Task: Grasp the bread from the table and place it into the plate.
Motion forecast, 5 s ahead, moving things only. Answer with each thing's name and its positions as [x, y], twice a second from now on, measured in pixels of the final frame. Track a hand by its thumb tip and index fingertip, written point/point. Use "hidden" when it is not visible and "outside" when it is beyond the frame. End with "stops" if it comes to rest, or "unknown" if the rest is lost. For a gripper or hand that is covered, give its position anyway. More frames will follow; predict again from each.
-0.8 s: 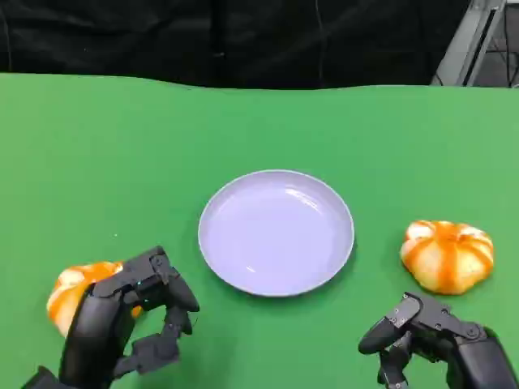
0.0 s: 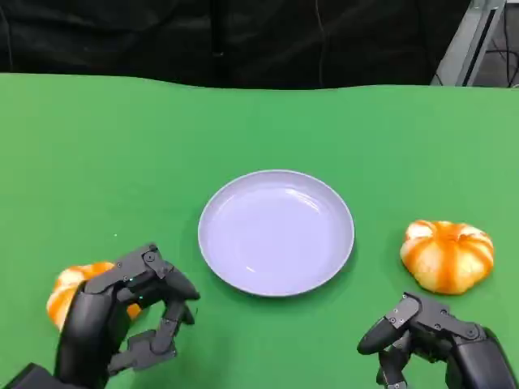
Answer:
orange-striped bread bun: [96, 297] [96, 297] [96, 297] [106, 292] [150, 267] [211, 232] [242, 235] [266, 249] [276, 254] stops
hand on the left: [191, 321]/[197, 297] [165, 320]/[160, 248] [143, 322]/[129, 247] [140, 316]/[131, 263] [175, 291]/[174, 246] [229, 257]/[230, 215] [252, 261]/[265, 203] [268, 274]/[293, 196] [267, 287]/[283, 190] [247, 299]/[246, 205] [204, 303]/[218, 277]
hand on the right: [381, 378]/[360, 348] [378, 368]/[356, 353] [374, 360]/[350, 353] [370, 357]/[346, 351] stops

